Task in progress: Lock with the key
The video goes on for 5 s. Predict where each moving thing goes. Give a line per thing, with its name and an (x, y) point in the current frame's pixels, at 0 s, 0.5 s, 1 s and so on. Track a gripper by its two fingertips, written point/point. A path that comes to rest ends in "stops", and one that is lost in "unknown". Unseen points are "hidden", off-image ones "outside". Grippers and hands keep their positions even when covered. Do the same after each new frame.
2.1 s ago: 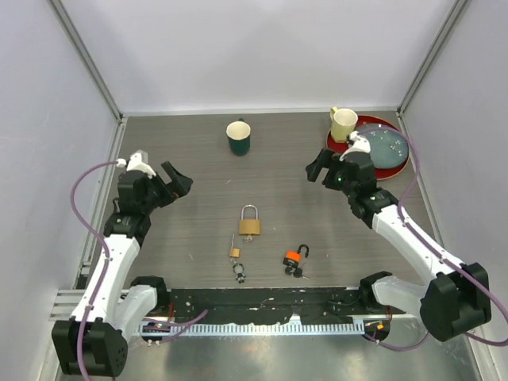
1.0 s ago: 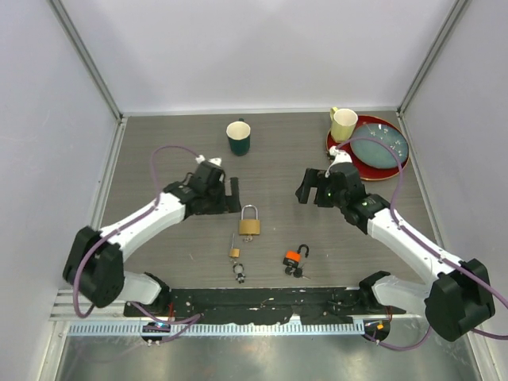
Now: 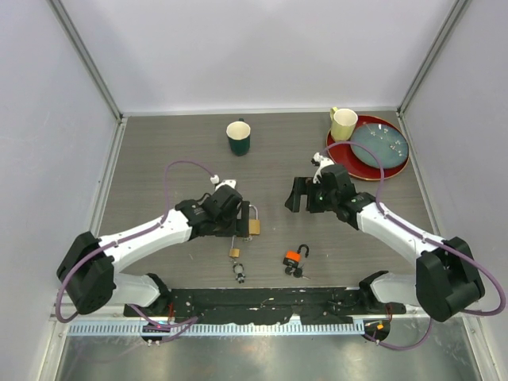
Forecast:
small brass padlock: (234, 248) hidden hidden hidden hidden (240, 218) (257, 220) (261, 219) (261, 218) (265, 202) (270, 191)
key with figurine keychain: (238, 271) (238, 271) (237, 269) (235, 265) (226, 247) (233, 240) (248, 236) (251, 236) hidden (254, 219) hidden
robot's left gripper: (223, 230)/(248, 231) (225, 249)/(247, 251) (228, 251)/(239, 252) (230, 249)/(236, 250) (226, 219)/(233, 221) (235, 223)/(241, 227) (254, 220)/(258, 223) (258, 219)/(262, 223) (249, 210)/(267, 223) (246, 189)/(262, 200) (258, 182)/(269, 192)
robot's right gripper: (286, 205)/(310, 204) (282, 210)/(305, 209) (280, 209)/(303, 208) (278, 204)/(300, 202) (270, 194)/(291, 192) (260, 196)/(269, 189) (260, 208)/(264, 201) (260, 206)/(261, 205) (261, 203)/(262, 203) (266, 190)/(267, 190) (276, 179)/(277, 180)

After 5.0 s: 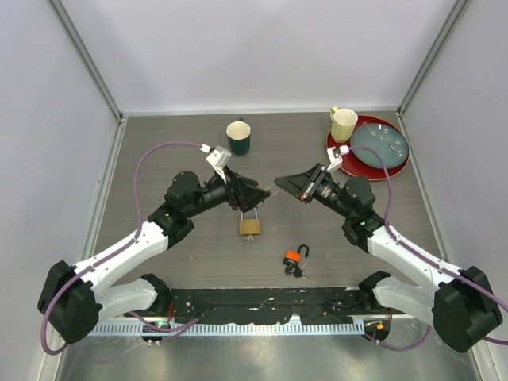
small brass padlock: (270, 191) (273, 187) (274, 186) (266, 190) (258, 194) (249, 198) (249, 198) (248, 201) (248, 202) (249, 200) (249, 195)
key with figurine keychain: hidden hidden (266, 209) (256, 212) (244, 217) (233, 221) (234, 221) (233, 222) (234, 222) (236, 219) (236, 216)
robot's left gripper: (257, 182)/(269, 192) (267, 186)/(272, 191) (272, 189)/(273, 190) (260, 186)/(261, 187) (244, 194)/(245, 195) (244, 205)/(245, 206) (245, 205)/(246, 206) (245, 207)/(245, 208) (245, 208)/(245, 209) (248, 201)/(248, 202) (250, 195)/(250, 196)
robot's right gripper: (276, 180)/(276, 180) (278, 177)/(278, 177) (278, 176)/(278, 176) (274, 169)/(284, 173) (270, 177)/(285, 169) (256, 203)/(261, 192) (248, 207)/(250, 201) (249, 203)/(251, 197) (249, 202)/(249, 201) (254, 198)/(254, 198) (256, 194)/(256, 193)

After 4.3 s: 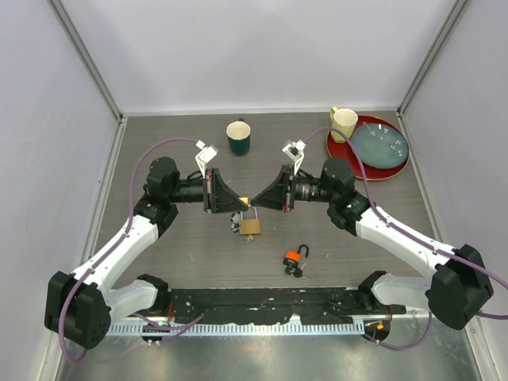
small brass padlock: (249, 202) (249, 197) (249, 192) (248, 189) (249, 192) stops
robot's left gripper: (247, 204)/(247, 205) (250, 197)/(250, 198) (249, 189)/(249, 190) (243, 192)/(244, 193) (243, 195)/(244, 196) stops
robot's right gripper: (252, 200)/(253, 199) (256, 195)/(256, 195) (257, 190)/(261, 186) (267, 178)/(280, 168) (268, 185)/(275, 177) (266, 187)/(273, 178) (266, 191)/(270, 183) (265, 192)/(267, 185) (261, 195)/(262, 194) stops

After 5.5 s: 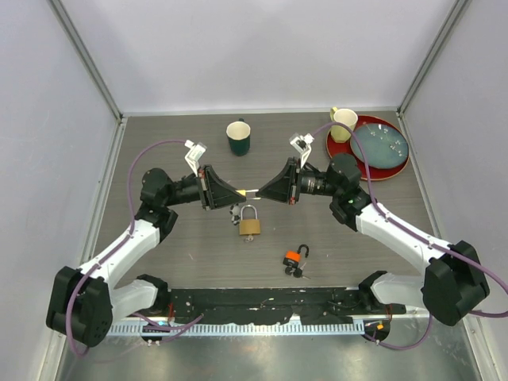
small brass padlock: (249, 194) (249, 196) (249, 199) (249, 208) (249, 218) (250, 216) (252, 205) (255, 191) (258, 182) stops
key with figurine keychain: (235, 214) hidden hidden (237, 221) (234, 228) (235, 230) (240, 226) (249, 216) (255, 208) stops
robot's left gripper: (246, 196)/(246, 197) (247, 197)/(248, 198) (241, 197)/(247, 205) (227, 183)/(239, 200) (243, 212)/(250, 228) (249, 227)/(249, 228) (250, 213)/(251, 215) (260, 191)/(261, 193) (262, 189)/(263, 191) (263, 189)/(264, 190) (257, 184)/(264, 197)
robot's right gripper: (255, 194)/(255, 193) (256, 193)/(257, 192) (257, 199)/(257, 198) (260, 202)/(260, 202) (257, 213)/(258, 212) (257, 213)/(257, 212) (253, 198)/(260, 182) (252, 188)/(258, 171) (250, 180)/(250, 172) (248, 178)/(248, 177) (249, 178)/(249, 177)

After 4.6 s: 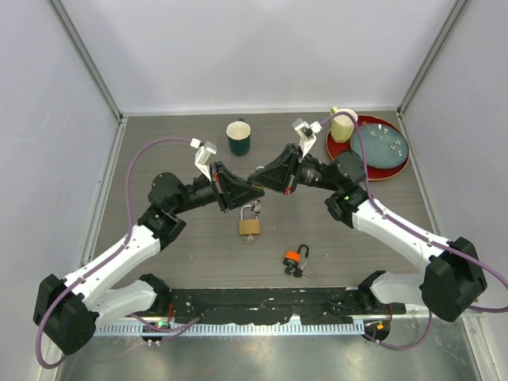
small brass padlock: (259, 181) (259, 183) (260, 185) (260, 185) (260, 185) (260, 185) (260, 183) (259, 188) (269, 208) (279, 220) (279, 219)
key with figurine keychain: (256, 207) (257, 207) (258, 206) (258, 206) (257, 206) (257, 206) (255, 223) (248, 230) (245, 231) (248, 234) (250, 232)
robot's left gripper: (263, 189)/(264, 190) (252, 182)/(261, 197) (244, 191)/(255, 209) (258, 193)/(263, 212) (261, 203)/(263, 210) (261, 206)/(262, 210) (260, 224)/(260, 228) (253, 219)/(256, 221) (248, 221)/(251, 222) (252, 224)/(255, 225) (256, 223)/(259, 224)
robot's right gripper: (248, 178)/(248, 177) (250, 177)/(250, 177) (251, 177)/(251, 176) (251, 177)/(251, 176) (251, 176)/(251, 175) (252, 175)/(252, 175) (253, 174)/(253, 173) (251, 178)/(252, 177) (260, 204)/(260, 204) (276, 216)/(277, 216) (281, 208)/(289, 210)

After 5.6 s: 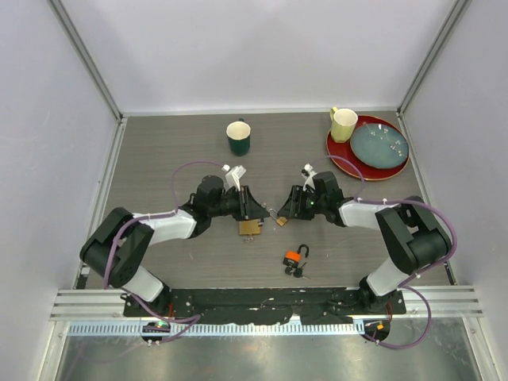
robot's left gripper: (266, 213)/(269, 213) (269, 209)/(272, 209) (271, 214)/(274, 213) (265, 213)/(275, 212) (264, 204)/(278, 204) (264, 199)/(273, 203) (258, 203)/(277, 212) (273, 228)/(299, 242) (278, 248)/(301, 261) (285, 254)/(300, 262) (288, 253)/(298, 259)
robot's right gripper: (279, 215)/(288, 216) (277, 220)/(286, 222) (282, 222)/(293, 224) (284, 221)/(296, 223) (284, 217)/(297, 219) (281, 209)/(301, 212) (285, 195)/(306, 197) (297, 192)/(320, 198) (308, 188)/(330, 197) stops

